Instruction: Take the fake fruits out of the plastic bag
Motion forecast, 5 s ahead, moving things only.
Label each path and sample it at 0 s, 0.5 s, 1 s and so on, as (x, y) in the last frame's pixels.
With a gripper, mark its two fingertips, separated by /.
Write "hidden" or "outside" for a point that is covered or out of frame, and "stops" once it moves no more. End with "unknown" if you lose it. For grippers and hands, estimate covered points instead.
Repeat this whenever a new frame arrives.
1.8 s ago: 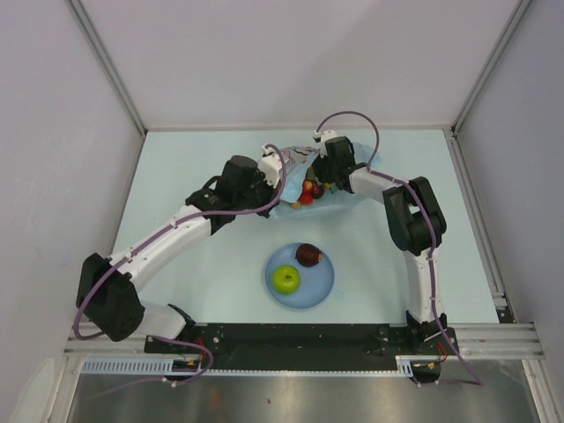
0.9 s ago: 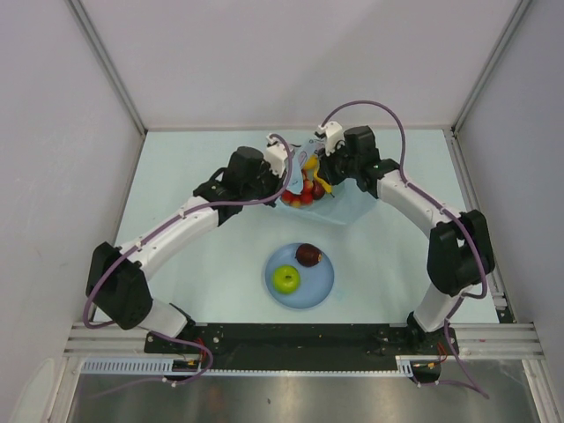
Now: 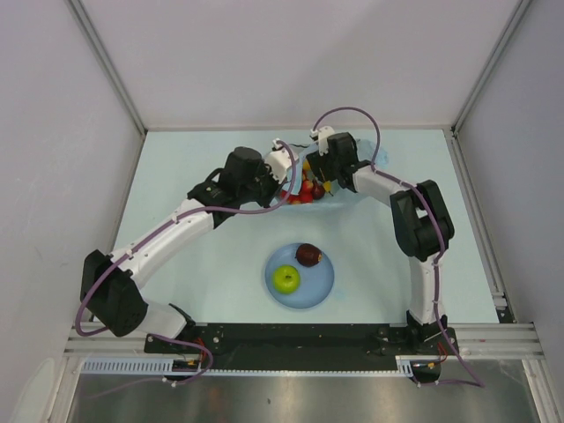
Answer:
light blue plastic bag: (331, 176) (325, 178) (324, 181) (326, 177) (327, 180) (328, 181) (326, 180) (320, 177) (344, 185) (354, 211) (356, 215)
yellow pear: (323, 182) (325, 183) (334, 190) (347, 258) (339, 265) hidden (315, 274) stops
yellow lemon: (309, 165) (309, 164) (309, 162) (308, 162) (310, 164) (310, 164) hidden hidden hidden (356, 202) (354, 201)
bunch of red berries: (299, 192) (299, 193) (299, 191) (299, 191) (300, 191) (300, 191) (301, 193) (301, 193) (301, 191) (331, 212) (341, 213)
small dark red fig: (318, 191) (318, 192) (318, 192) (318, 192) (318, 192) (318, 192) (318, 192) (318, 192) (322, 192) (353, 222) (362, 226)
robot's left gripper: (281, 191)/(281, 191) (284, 194)/(284, 194) (280, 194)/(280, 194) (279, 192)/(279, 192) (276, 201)/(276, 201) (276, 202)/(276, 202) (272, 204)/(272, 204) (267, 203)/(267, 203) (283, 186)/(283, 186) (301, 199)/(301, 199) (293, 193)/(293, 193)
robot's right gripper: (317, 174)/(335, 165) (315, 170)/(323, 166) (312, 155)/(321, 148) (321, 254)/(324, 242) (314, 270)/(314, 258) (309, 277)/(304, 259) (315, 258)/(314, 234) (320, 181)/(323, 176) (391, 185)/(392, 185) (381, 206)/(384, 205) (361, 211)/(365, 209)

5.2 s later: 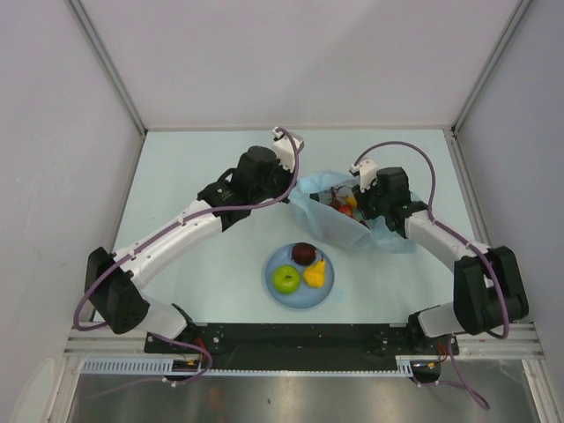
light blue plastic bag: (355, 213) (351, 205) (351, 204) (352, 201) (360, 196) (362, 199) (363, 200) (363, 201) (364, 202) (358, 205) (348, 208)
yellow pear: (315, 274) (315, 274) (315, 274) (315, 274) (315, 274) hidden (308, 263) stops
yellow lemon: (353, 201) (360, 197) (362, 199) (364, 196) (318, 254) hidden hidden hidden (321, 276) (306, 293) (303, 295)
dark red apple: (303, 254) (303, 254) (303, 254) (303, 254) (303, 254) (301, 254) (293, 253) (288, 253) stops
bunch of red berries: (342, 211) (335, 220) (335, 220) (335, 220) (338, 213) (340, 210) (341, 211) (341, 212) (341, 212) hidden hidden
small dark red fig: (361, 224) hidden hidden hidden hidden hidden (334, 204) (334, 205) (334, 205) hidden hidden
robot's left gripper: (296, 183)/(296, 183) (300, 188)/(300, 188) (300, 188)/(300, 188) (302, 183)/(302, 183) (302, 182)/(302, 182) (297, 187)/(297, 187) (300, 192)/(300, 192) (299, 196)/(299, 196) (300, 199)/(300, 199) (303, 180)/(303, 180) (294, 190)/(294, 190)
robot's right gripper: (359, 206)/(365, 203) (345, 192)/(365, 181) (348, 191)/(362, 181) (352, 194)/(365, 181) (314, 275)/(311, 252) (319, 298)/(308, 280) (319, 295)/(308, 278) (325, 291)/(310, 266) (337, 275)/(328, 244) (334, 251)/(336, 218) (346, 198)/(362, 184)

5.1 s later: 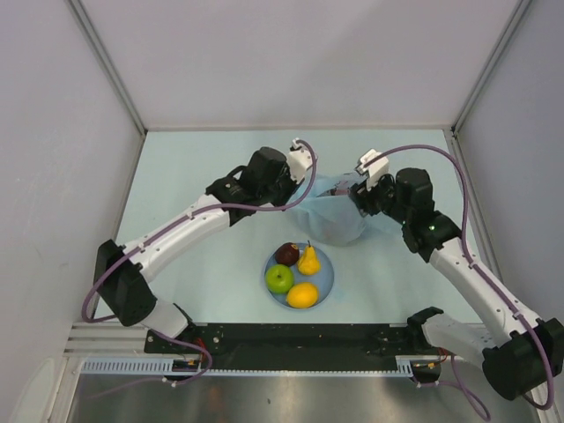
light blue plastic bag: (346, 208) (353, 210) (346, 210) (340, 207) (351, 181) (354, 182) (350, 199) (350, 198) (352, 189) (354, 189) (358, 193)
bunch of red berries: hidden (337, 214) (335, 214) (337, 212) (349, 203) (353, 204) (356, 208) (354, 207) hidden (349, 189) (350, 192)
robot's left gripper: (292, 192)/(292, 192) (284, 200)/(284, 200) (263, 210)/(263, 210) (268, 198)/(268, 198) (308, 127)/(308, 127) (302, 166)/(302, 166) (296, 185)/(296, 185) (295, 175)/(295, 175) (297, 176)/(297, 176) (298, 172)/(298, 172) (300, 169)/(300, 169)
robot's right gripper: (349, 194)/(361, 183) (348, 235)/(355, 229) (344, 219)/(362, 210) (328, 197)/(349, 190) (374, 158)/(390, 157) (410, 166)/(430, 167) (351, 225)/(370, 214) (339, 196)/(354, 185) (332, 183)/(343, 167) (361, 202)/(371, 183) (340, 203)/(340, 203)

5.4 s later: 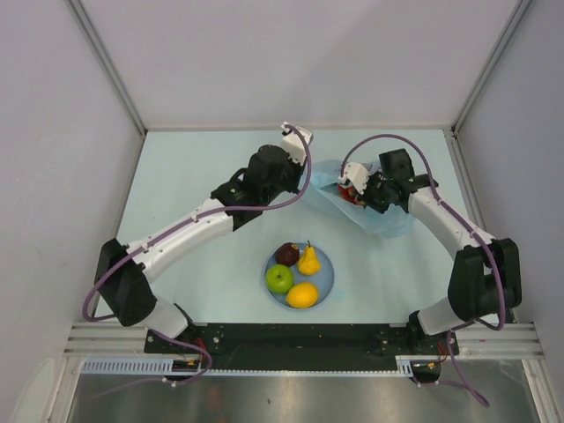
light blue plastic bag: (361, 197) (357, 199) (357, 195) (359, 193) (355, 194) (349, 179) (343, 172) (339, 180) (343, 182) (342, 187) (341, 192)
dark green avocado: hidden hidden hidden hidden hidden hidden (319, 180) hidden hidden (327, 197) (325, 202)
bunch of red berries: (351, 194) (354, 197) (356, 193) (354, 193) (353, 197) (347, 182) (346, 178) (346, 188) (349, 188) (352, 195) (347, 198)
robot's left gripper: (302, 168)/(302, 168) (301, 161)/(301, 161) (295, 155)/(295, 155) (297, 157)/(297, 157) (289, 172)/(289, 172) (291, 173)/(291, 173) (293, 175)/(293, 175) (292, 176)/(292, 176) (285, 179)/(285, 179) (283, 191)/(283, 191) (282, 197)/(282, 197)
robot's right gripper: (366, 203)/(366, 203) (338, 193)/(339, 192) (345, 195)/(345, 193) (343, 190)/(343, 190) (336, 182)/(336, 181) (320, 166)/(325, 148) (315, 189)/(318, 171) (312, 191)/(312, 189) (335, 162)/(336, 160) (326, 223)/(327, 219) (332, 208)/(335, 201)

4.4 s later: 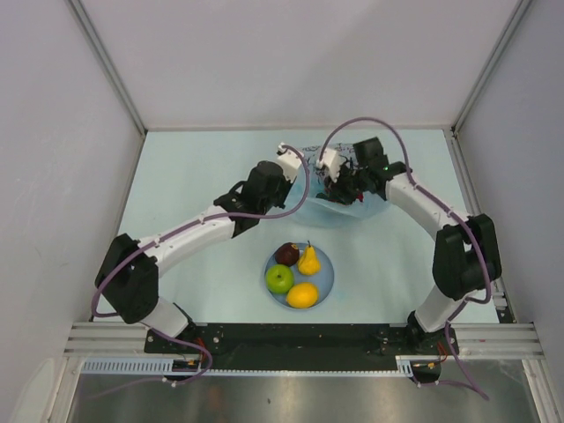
light blue plastic bag: (342, 186) (341, 192) (340, 197) (340, 196) (343, 192) (342, 180) (333, 173) (338, 172) (338, 177) (338, 182) (338, 182)
dark green avocado: (328, 197) (325, 201) (322, 206) (323, 204) (330, 182) (340, 177) (336, 219) (330, 262) (327, 267) (325, 273) (321, 276)
bunch of red berries: (352, 195) (348, 198) (344, 201) (343, 202) (342, 196) (340, 196) hidden (344, 185) (342, 188) (340, 192) (340, 192)
robot's left gripper: (284, 185)/(284, 185) (281, 197)/(281, 197) (284, 198)/(284, 198) (284, 198)/(284, 198) (292, 183)/(292, 183) (304, 153)/(304, 153) (295, 137)/(295, 137) (283, 162)/(283, 162) (288, 172)/(288, 172) (291, 178)/(291, 178) (293, 180)/(293, 180)
robot's right gripper: (328, 199)/(330, 195) (334, 219)/(336, 215) (314, 207)/(323, 191) (318, 204)/(326, 195) (322, 183)/(327, 177) (339, 176)/(345, 168) (336, 216)/(340, 207) (329, 265)/(329, 254) (331, 270)/(329, 260) (328, 275)/(323, 266) (335, 285)/(316, 261)

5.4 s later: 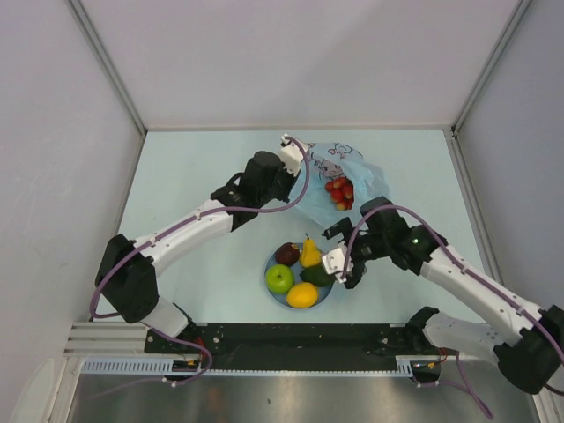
light blue plastic bag: (338, 182) (340, 180) (344, 180) (346, 180) (347, 180) (350, 182) (359, 183) (359, 178) (355, 176) (352, 181) (354, 176)
robot's left gripper: (294, 180)/(294, 180) (294, 179)/(294, 179) (298, 185)/(298, 185) (306, 190)/(306, 190) (308, 189)/(308, 189) (308, 190)/(308, 190) (313, 191)/(313, 191) (308, 145)/(308, 145) (293, 150)/(293, 150) (286, 174)/(286, 174) (296, 167)/(296, 167)
robot's right gripper: (334, 268)/(322, 236) (334, 190)/(347, 179) (362, 171)/(374, 170) (349, 164)/(369, 163) (345, 157)/(361, 156) (386, 187)/(403, 189) (342, 178)/(354, 175) (333, 166)/(350, 161) (344, 196)/(356, 193) (342, 176)/(358, 173) (342, 167)/(362, 165)

